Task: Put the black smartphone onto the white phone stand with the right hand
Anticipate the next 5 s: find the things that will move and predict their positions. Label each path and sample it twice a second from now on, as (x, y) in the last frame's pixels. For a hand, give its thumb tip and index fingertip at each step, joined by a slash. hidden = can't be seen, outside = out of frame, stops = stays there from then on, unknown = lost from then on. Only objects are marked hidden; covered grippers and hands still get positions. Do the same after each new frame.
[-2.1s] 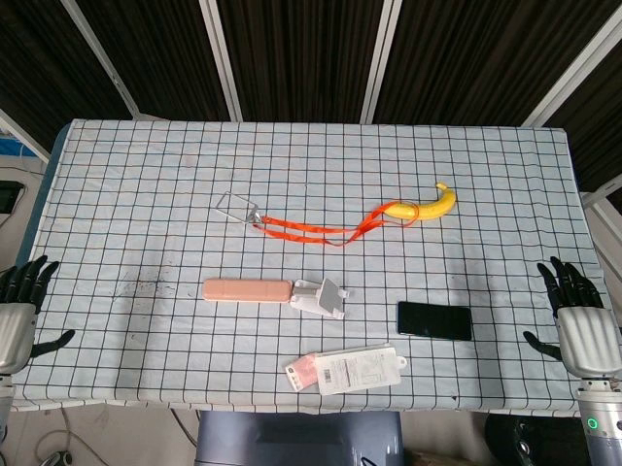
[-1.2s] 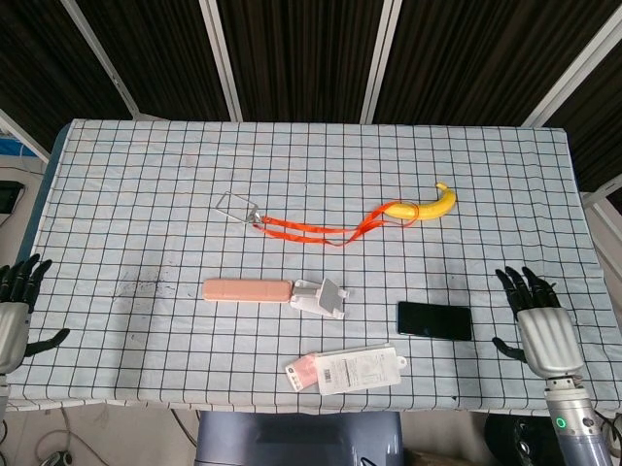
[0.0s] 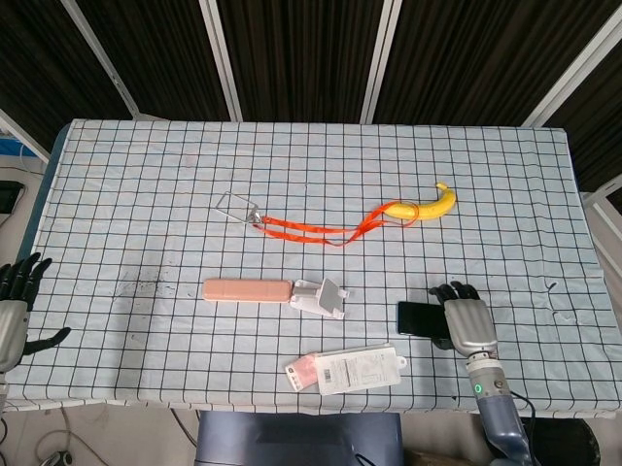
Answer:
black smartphone: (434, 320) (434, 320) (434, 320) (434, 319) (434, 318) (434, 318) (435, 319) (436, 317) (428, 308) (390, 293) (364, 286)
right hand: (432, 340)/(429, 291) (431, 339)/(430, 292) (431, 338)/(432, 292) (431, 338)/(432, 292) (431, 337)/(432, 291) (431, 337)/(433, 291) (431, 338)/(434, 300) (432, 336)/(435, 298) (425, 328)/(430, 288) (386, 316)/(392, 276) (360, 309)/(368, 270)

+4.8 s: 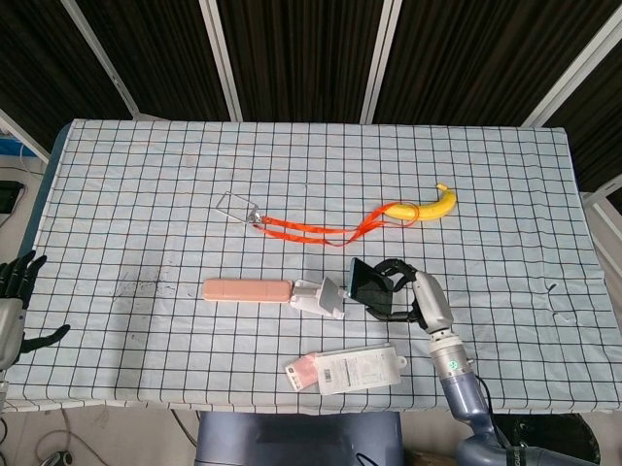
black smartphone: (370, 286) (355, 286) (344, 289) (340, 287) (335, 288) (334, 289) (334, 287) (334, 288) stops
right hand: (366, 309)/(374, 269) (350, 309)/(358, 272) (339, 310)/(345, 275) (333, 309)/(341, 274) (328, 310)/(336, 276) (328, 311)/(336, 277) (328, 309)/(336, 275) (327, 309)/(335, 276) stops

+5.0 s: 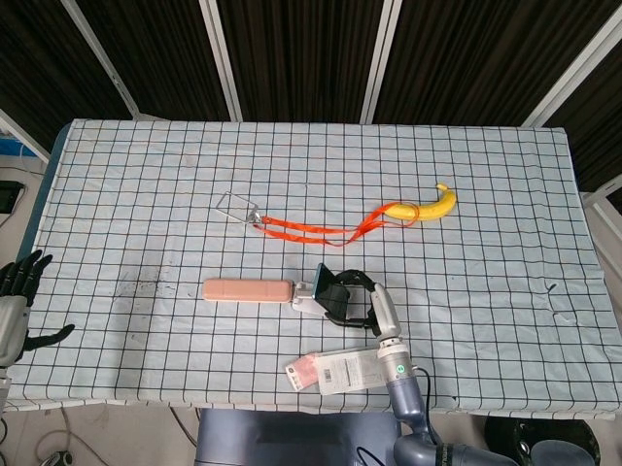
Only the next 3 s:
left hand: (74, 325)/(52, 255) (74, 325)/(52, 255) (74, 325)/(52, 255) (74, 326)/(52, 256) (72, 326)/(50, 256) (66, 328)/(45, 258) (62, 330)/(42, 260)
right hand: (326, 314)/(335, 278) (326, 314)/(336, 275) (326, 315)/(348, 257) (334, 320)/(360, 257) (371, 326)/(395, 259) (451, 327)/(467, 258) (506, 339)/(510, 271)

